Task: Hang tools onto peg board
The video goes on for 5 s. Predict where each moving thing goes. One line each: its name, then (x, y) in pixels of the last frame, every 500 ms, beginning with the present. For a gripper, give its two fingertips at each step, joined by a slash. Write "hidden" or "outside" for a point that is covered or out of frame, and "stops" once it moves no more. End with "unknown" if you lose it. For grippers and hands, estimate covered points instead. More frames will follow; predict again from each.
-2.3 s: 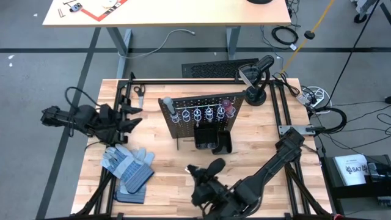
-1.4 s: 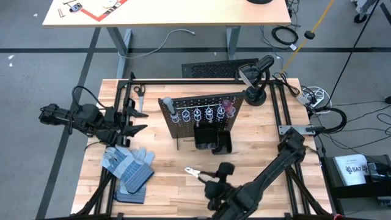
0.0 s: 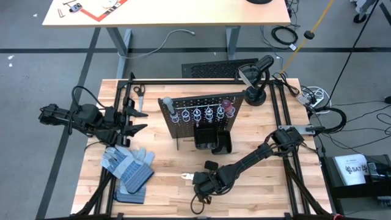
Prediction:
black-handled pliers: (197, 177) (192, 175) (190, 169) (200, 148) (203, 143) (205, 141) stops
robot's right gripper: (203, 181)/(203, 180) (196, 182)/(196, 181) (196, 175)/(196, 174) (206, 153)/(206, 153) (205, 146)/(206, 146) (205, 142)/(205, 142) (204, 143)/(205, 141) (199, 154)/(202, 147) (180, 174)/(180, 173) (165, 189)/(165, 189) (165, 184)/(165, 184)

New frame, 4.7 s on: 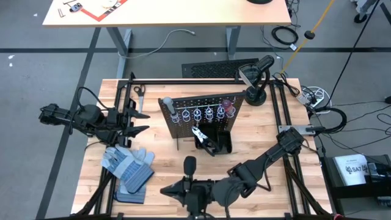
robot's left gripper: (151, 117)/(150, 127) (152, 118)/(151, 128) (152, 118)/(151, 127) (152, 118)/(151, 127) (151, 116)/(151, 126) (154, 119)/(154, 128) (158, 119)/(159, 128) (163, 122)/(164, 130) (170, 123)/(171, 132) stops
robot's right gripper: (161, 191)/(161, 191) (176, 186)/(176, 186) (189, 161)/(189, 161) (241, 96)/(241, 96) (273, 88)/(273, 88) (270, 111)/(270, 111) (255, 125)/(255, 125) (244, 133)/(244, 133) (236, 142)/(236, 133) (225, 146)/(225, 140) (223, 152)/(224, 142)

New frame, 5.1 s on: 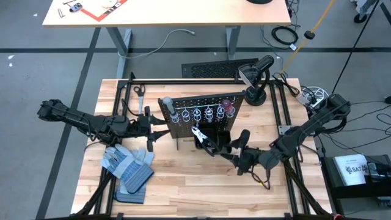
robot's left gripper: (170, 122)/(171, 130) (170, 122)/(171, 130) (170, 122)/(171, 130) (170, 122)/(171, 130) (170, 122)/(171, 130) (170, 122)/(171, 130) (170, 122)/(171, 130) (174, 133)/(173, 142) (181, 131)/(182, 141) (185, 133)/(186, 144) (189, 136)/(189, 146)
robot's right gripper: (221, 154)/(222, 144) (218, 148)/(220, 142) (218, 151)/(219, 145) (216, 151)/(217, 145) (214, 150)/(215, 144) (214, 147)/(214, 145) stops

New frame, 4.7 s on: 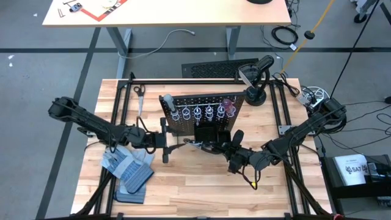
black-handled pliers: (202, 145) (202, 146) (202, 146) (202, 147) (202, 147) (200, 146) (193, 150) (182, 155) (178, 174) (175, 178) (175, 175)
robot's left gripper: (186, 133)/(186, 144) (192, 136)/(192, 147) (194, 139)/(194, 146) (194, 142)/(194, 144) (195, 142)/(195, 144) (194, 143)/(194, 145) (187, 148)/(187, 150) (174, 154)/(173, 156) (170, 171)/(170, 172) (168, 173)/(168, 174) (168, 167)/(168, 170)

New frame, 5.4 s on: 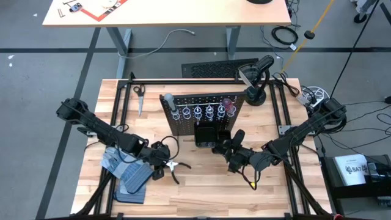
red-handled screwdriver: (229, 106) (229, 106) (229, 106) (229, 106) (229, 106) (229, 106) (230, 105) (231, 104) (233, 103) (235, 101) (238, 97)
robot's left gripper: (168, 163)/(168, 167) (172, 160)/(172, 164) (174, 157)/(174, 162) (173, 148)/(171, 153) (159, 153)/(155, 165) (170, 125)/(172, 147) (168, 131)/(169, 153) (164, 134)/(165, 157) stops
robot's right gripper: (215, 147)/(216, 142) (215, 147)/(216, 142) (215, 147)/(216, 142) (215, 152)/(217, 147) (218, 146)/(221, 139) (226, 136)/(234, 123) (225, 115)/(237, 102) (220, 102)/(232, 89) (223, 95)/(228, 91) (226, 92)/(231, 87) (229, 88)/(235, 84)

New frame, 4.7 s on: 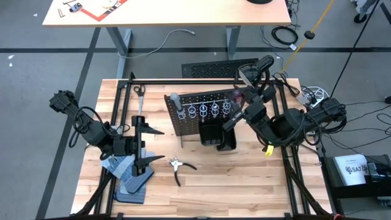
red-handled screwdriver: (236, 100) (239, 96) (244, 90) (247, 86) (256, 85) (262, 94) (256, 119) (247, 143) (238, 163) hidden hidden
robot's right gripper: (227, 90)/(233, 86) (230, 86)/(236, 82) (234, 81)/(241, 76) (237, 77)/(244, 72) (245, 76)/(252, 70) (252, 85)/(259, 78) (242, 116)/(246, 109) (233, 141)/(237, 136) (227, 162)/(228, 157) (221, 180)/(221, 175) (230, 178)/(230, 173)

